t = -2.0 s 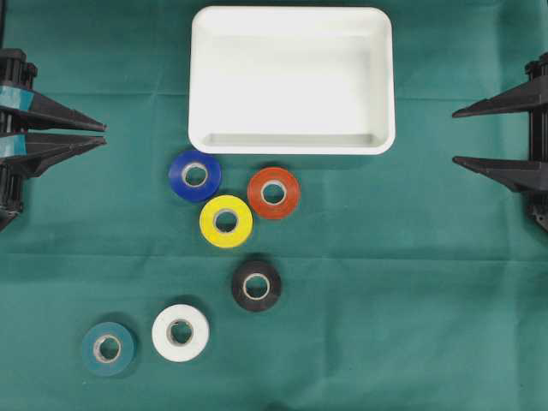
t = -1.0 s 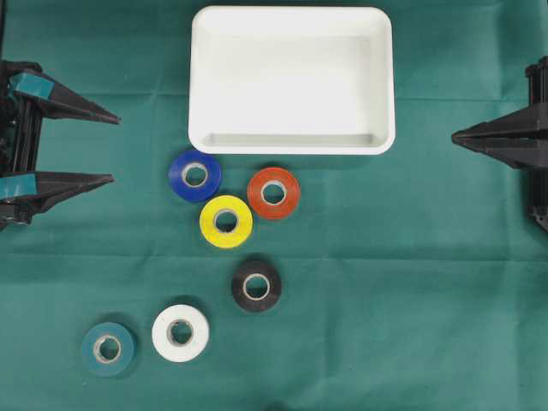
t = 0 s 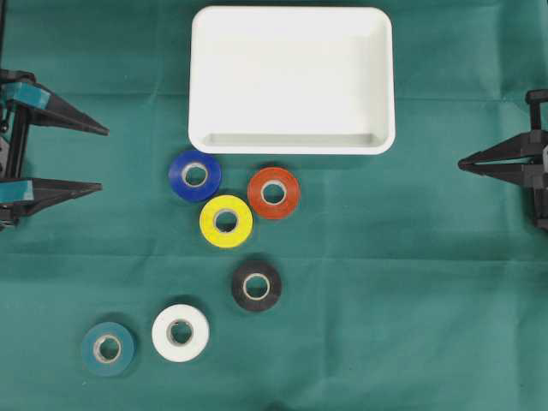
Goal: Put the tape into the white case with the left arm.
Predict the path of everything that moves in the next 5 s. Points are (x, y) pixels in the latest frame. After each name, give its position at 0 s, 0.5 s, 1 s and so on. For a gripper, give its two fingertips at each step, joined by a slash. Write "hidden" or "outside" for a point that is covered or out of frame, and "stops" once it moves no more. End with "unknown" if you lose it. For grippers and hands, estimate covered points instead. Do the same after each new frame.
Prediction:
robot's left gripper: (105, 124)/(95, 196) (128, 135)/(121, 202) (139, 143)/(134, 206) (147, 146)/(143, 208) (151, 148)/(147, 209) (175, 160)/(171, 218) (187, 165)/(183, 221) (193, 165)/(191, 218) (199, 168)/(197, 219) (198, 188)/(198, 202) (197, 202)/(196, 217)

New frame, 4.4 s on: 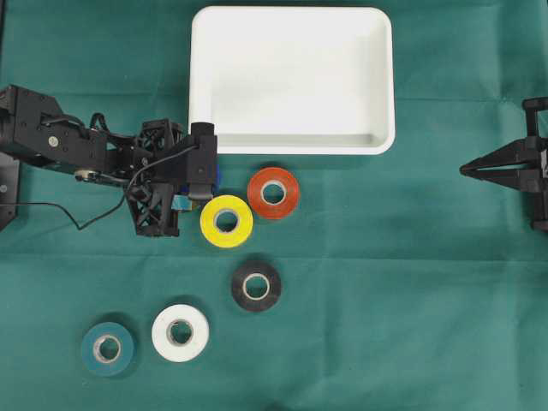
blue tape roll: (194, 175) (199, 171) (203, 167) (207, 164) (218, 108) (227, 54) (232, 54) (236, 55) stops
robot's left gripper: (199, 184)/(198, 201) (197, 197)/(196, 211) (195, 206)/(193, 222) (211, 173)/(211, 189) (231, 109)/(232, 124) (236, 62)/(237, 77) (237, 50)/(239, 64) (234, 34)/(242, 87) (221, 40)/(228, 97) (172, 69)/(178, 131) (146, 89)/(149, 152)

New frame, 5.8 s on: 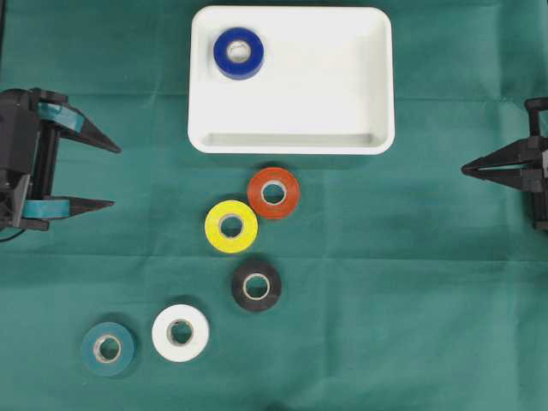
yellow tape roll: (231, 226) (231, 226) (231, 226) (231, 226) (231, 226) (231, 226) (231, 226) (232, 228) (234, 232) (222, 224) (217, 207)
robot's left gripper: (118, 146)/(108, 209) (117, 148)/(107, 211) (146, 175)/(131, 235) (183, 200)/(165, 259) (215, 216)/(197, 273) (233, 222)/(215, 277) (235, 221)/(218, 274) (240, 225)/(224, 276) (236, 243)/(231, 257) (220, 238)/(215, 252) (221, 232)/(216, 247)

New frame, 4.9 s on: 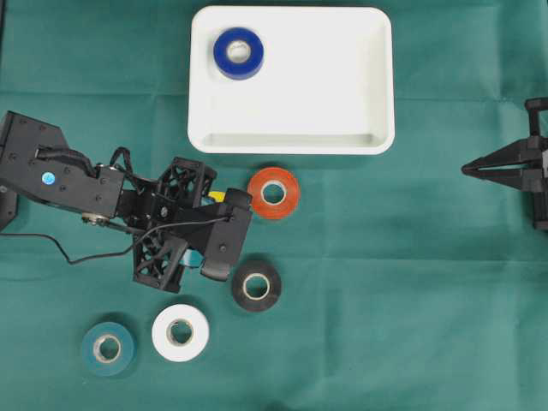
yellow tape roll: (215, 218) (225, 165) (232, 102) (241, 86) (241, 92) (241, 102) stops
robot's left gripper: (218, 235)/(213, 250) (232, 181)/(228, 197) (242, 109)/(240, 125) (247, 98)/(246, 113) (247, 91)/(246, 122) (244, 88)/(241, 136) (208, 110)/(203, 162) (158, 118)/(155, 173) (116, 126)/(112, 180) (98, 132)/(92, 187) (97, 165)/(82, 219)

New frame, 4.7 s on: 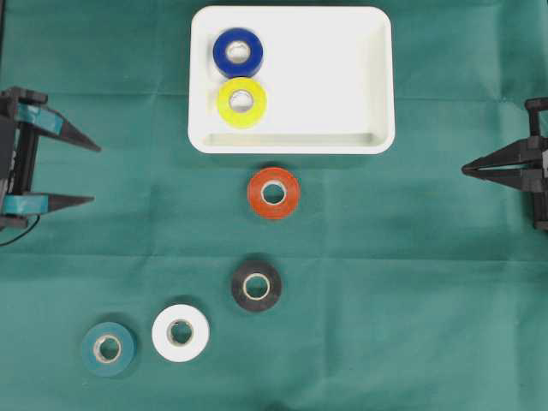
black tape roll: (256, 286) (256, 286) (256, 286) (256, 286) (256, 286) (256, 286) (256, 286) (256, 285) (256, 283) (255, 282) (242, 284)
robot's left gripper: (98, 147)/(89, 201) (97, 169)/(81, 223) (108, 175)/(92, 227) (161, 205)/(142, 258) (215, 227)/(198, 279) (257, 246)/(241, 297) (264, 249)/(248, 298) (271, 247)/(257, 294) (275, 242)/(262, 288) (271, 259)/(267, 273) (261, 263)/(257, 277)

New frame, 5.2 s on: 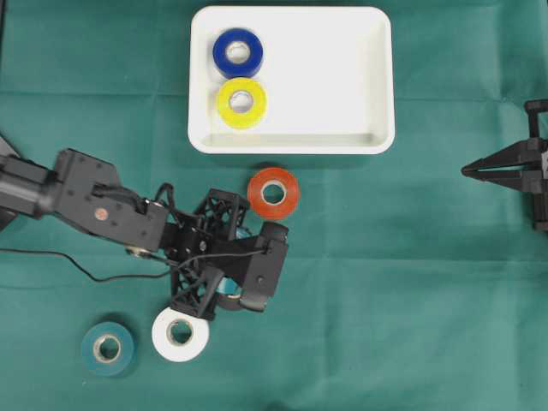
black tape roll: (235, 285) (240, 256) (264, 173) (282, 127) (296, 110) (304, 110) stops
robot's left gripper: (251, 265)/(246, 279) (254, 237)/(250, 252) (271, 153)/(271, 167) (292, 101)/(292, 115) (302, 85)/(303, 99) (304, 66)/(305, 117) (286, 70)/(287, 124) (237, 88)/(235, 146) (202, 107)/(197, 165) (163, 111)/(159, 170) (144, 114)/(141, 173)

